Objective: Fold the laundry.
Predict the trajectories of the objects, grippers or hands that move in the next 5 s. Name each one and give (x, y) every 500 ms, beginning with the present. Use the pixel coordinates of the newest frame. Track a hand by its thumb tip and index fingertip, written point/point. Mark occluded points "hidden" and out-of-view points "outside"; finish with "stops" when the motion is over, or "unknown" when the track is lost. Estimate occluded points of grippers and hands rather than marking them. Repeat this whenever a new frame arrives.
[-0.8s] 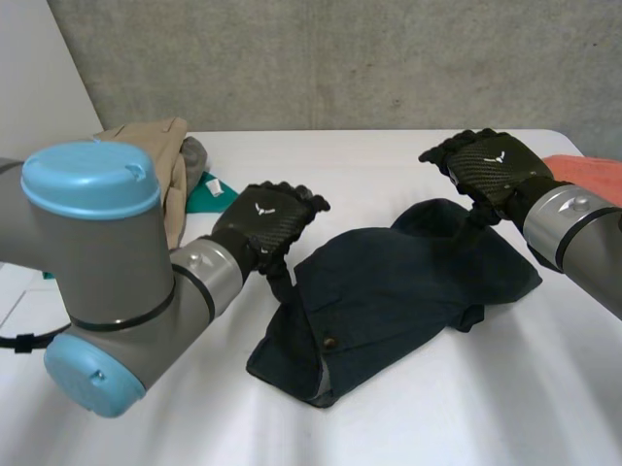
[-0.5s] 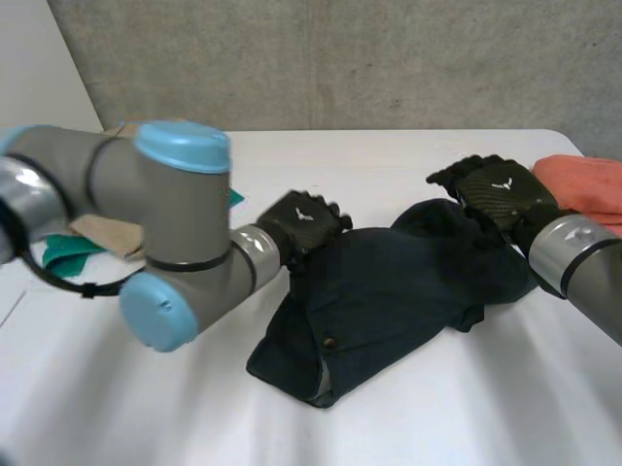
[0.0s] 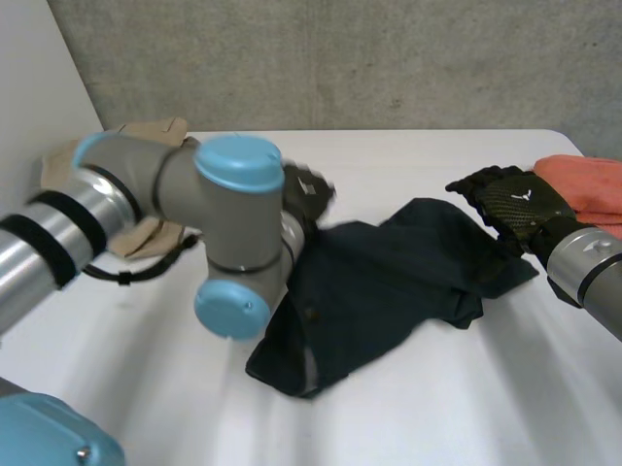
dark shorts: (379, 289) (373, 286) (372, 286) (369, 283) (364, 276) (358, 268) (312, 257) (245, 244) (238, 240) (275, 244) (352, 259)
left black-gloved robot hand: (313, 250)/(332, 191) (295, 163)/(326, 76) (299, 249)/(325, 189) (294, 300)/(318, 251) (277, 299)/(303, 239) (259, 298)/(287, 227) (299, 229)/(335, 153) (286, 144)/(320, 79) (145, 180)/(161, 130) (226, 214)/(249, 161) (378, 263)/(410, 192)
right black-gloved robot hand: (481, 275)/(447, 188) (483, 278)/(450, 188) (476, 285)/(444, 202) (472, 290)/(440, 210) (472, 292)/(439, 211) (473, 295)/(439, 212) (485, 287)/(453, 203) (501, 276)/(473, 192) (496, 287)/(467, 205) (504, 285)/(477, 203) (517, 263)/(490, 181)

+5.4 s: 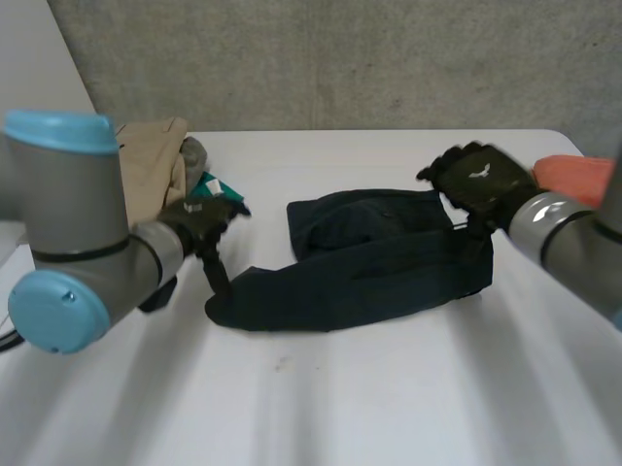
dark shorts: (360, 264) (335, 179) (305, 158) (328, 232) (331, 244) (328, 236) (328, 232) (332, 248) (334, 261) (330, 248) (335, 34)
left black-gloved robot hand: (225, 297)/(248, 212) (187, 150)/(204, 105) outside (205, 92)/(205, 4) (230, 316)/(250, 240) (223, 336)/(247, 280) (224, 284)/(242, 237) (211, 308)/(234, 260) (199, 317)/(227, 269) (206, 186)/(225, 149) outside
right black-gloved robot hand: (469, 254)/(418, 177) (478, 150)/(463, 102) outside (441, 141)/(442, 60) (469, 299)/(446, 217) (448, 302)/(428, 250) (440, 281)/(422, 238) (458, 297)/(432, 255) (473, 298)/(442, 258) (459, 209)/(437, 172) outside

